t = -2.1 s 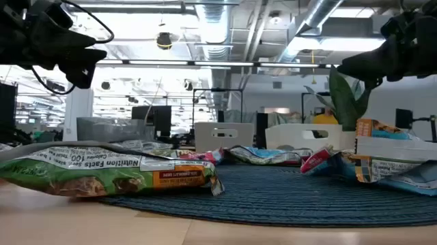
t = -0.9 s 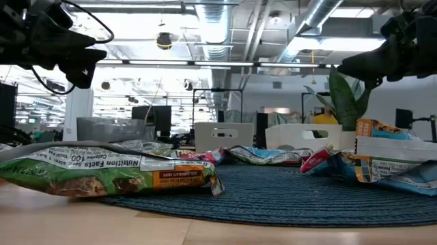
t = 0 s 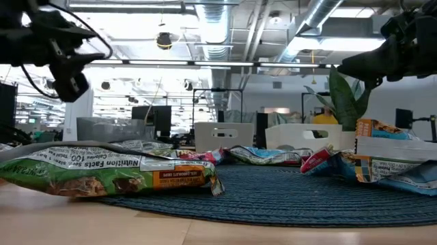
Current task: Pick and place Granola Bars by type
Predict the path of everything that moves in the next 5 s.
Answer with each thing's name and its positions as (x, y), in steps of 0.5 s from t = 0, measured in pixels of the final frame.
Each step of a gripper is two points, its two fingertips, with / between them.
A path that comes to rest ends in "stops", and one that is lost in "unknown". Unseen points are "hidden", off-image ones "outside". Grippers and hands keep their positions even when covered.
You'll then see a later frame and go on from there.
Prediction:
blue granola bar: (140, 147) (140, 147) (140, 147) (140, 147) (140, 147) (140, 147) (140, 147) (142, 141) (145, 135) (145, 119) (135, 75)
robot's left gripper: (105, 56)/(99, 39) (109, 4)/outside (143, 32)/(144, 21) (147, 49)/(149, 40) (148, 47)/(152, 39) (132, 58)/(133, 49) (135, 115)/(145, 106) (122, 134)/(133, 128) (129, 155)/(137, 152) (165, 98)/(166, 97) (132, 77)/(133, 76)
robot's right gripper: (341, 65)/(336, 70) (341, 65)/(336, 70) (341, 65)/(336, 70) (335, 47)/(334, 60) (337, 27)/(335, 40) (331, 68)/(330, 73) (334, 76)/(332, 81) (337, 78)/(335, 82) (336, 77)/(334, 82) stops

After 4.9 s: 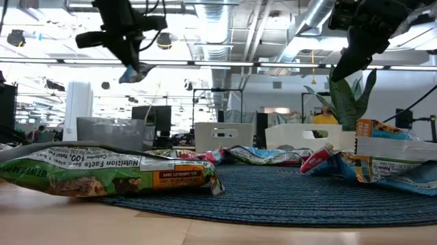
blue granola bar: (137, 73) (128, 85) hidden hidden hidden hidden hidden hidden hidden hidden hidden
blue granola bar: (242, 154) (242, 154) (242, 154) (242, 154) (242, 154) (242, 154) (233, 155) (211, 141) (181, 104) (158, 75) hidden
robot's left gripper: (134, 74)/(135, 74) (125, 86)/(129, 86) (177, 70)/(186, 62) (195, 112)/(204, 103) (200, 142)/(209, 136) (206, 142)/(214, 137) (209, 164)/(217, 160) (218, 161)/(218, 160) (192, 111)/(192, 111) (149, 65)/(149, 65) (123, 75)/(124, 75)
robot's right gripper: (334, 76)/(332, 81) (333, 76)/(332, 80) (333, 76)/(331, 80) (332, 76)/(330, 81) (337, 79)/(334, 83) (336, 62)/(330, 69) stops

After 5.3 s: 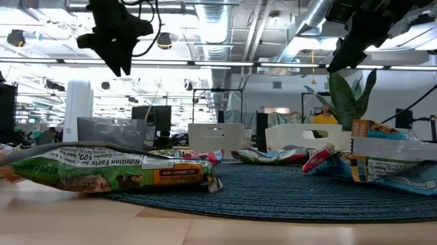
blue granola bar: (391, 174) (391, 174) (391, 174) (391, 174) (391, 174) (391, 173) (386, 171) (378, 169) hidden (225, 2) (221, 2)
blue and orange granola bar: (395, 151) (395, 151) (395, 151) (395, 151) (395, 151) (395, 148) (394, 141) (393, 149) (396, 167) stops
green chocolate chip granola bar: (111, 168) (111, 168) (111, 168) (111, 168) (111, 168) (111, 168) (108, 168) (102, 167) stops
robot's left gripper: (121, 76)/(129, 75) (167, 31)/(169, 16) (167, 35)/(166, 19) (165, 40)/(162, 24) (149, 26)/(145, 10) (145, 22)/(142, 7) (145, 23)/(142, 7) (145, 22)/(142, 7) outside outside outside
robot's right gripper: (332, 64)/(328, 71) (333, 64)/(328, 71) (386, 50)/(372, 62) outside outside outside outside outside outside outside outside

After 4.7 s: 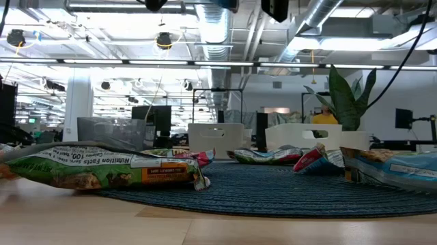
blue granola bar: (222, 2) (220, 3) (187, 32) (154, 61) (134, 78) hidden hidden hidden hidden hidden hidden
robot's left gripper: outside outside (193, 18)/(193, 18) (163, 40)/(163, 40) (141, 60)/(143, 59) (134, 64)/(142, 61) (156, 61)/(165, 53) (166, 95)/(177, 89) (168, 121)/(180, 118) (168, 139)/(180, 138) (170, 139)/(183, 138)
robot's right gripper: outside outside (230, 8)/(232, 12) outside/(265, 19) outside/(296, 5) outside/(302, 11) (304, 0)/(305, 16) (302, 7)/(305, 21) (306, 13)/(309, 26) (303, 18)/(306, 29) (297, 16)/(301, 27)

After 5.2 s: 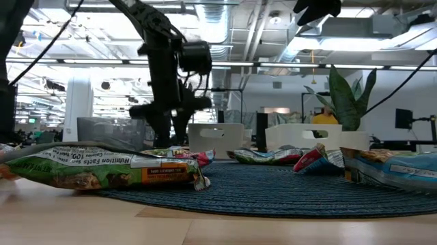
blue granola bar: hidden hidden (165, 129) (151, 83) hidden hidden hidden hidden hidden hidden hidden
robot's left gripper: (168, 147)/(181, 146) (166, 156)/(174, 156) (165, 129)/(168, 129) (141, 83)/(144, 83) (123, 85)/(126, 85) (117, 86)/(128, 85) (132, 81)/(142, 78) (154, 25)/(159, 13) (156, 6)/outside (155, 5)/outside (152, 7)/outside
robot's right gripper: (295, 14)/(298, 25) (293, 14)/(297, 25) (292, 14)/(296, 25) (290, 12)/(294, 23) (290, 12)/(294, 23) (290, 12)/(294, 23) (292, 13)/(295, 24) (327, 18)/(325, 31) (363, 47)/(345, 61) (357, 108)/(332, 113) (349, 152)/(328, 153)

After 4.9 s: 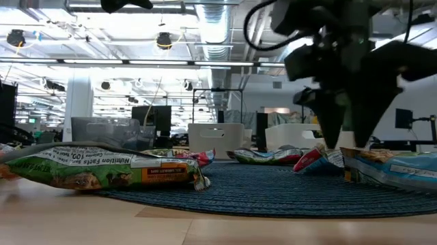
red and blue granola bar: (323, 160) (303, 128) (270, 75) (289, 91) hidden hidden hidden hidden hidden hidden hidden
pink and white granola bar: (300, 156) (300, 156) (300, 156) (300, 156) (300, 156) (300, 156) (300, 156) (296, 147) (281, 122) (283, 99) (305, 102)
robot's left gripper: (152, 7)/outside (153, 7)/outside (153, 8)/outside (153, 8)/outside (154, 9)/outside (153, 10)/outside (149, 14)/(152, 1) stops
robot's right gripper: (356, 147)/(330, 148) (326, 155)/(324, 156) (265, 70)/(265, 70) (302, 96)/(303, 96) (295, 98)/(302, 100) (297, 81)/(300, 90) (290, 124)/(296, 125) (287, 156)/(295, 154) (273, 132)/(273, 132) (286, 92)/(286, 92) (301, 97)/(305, 98)

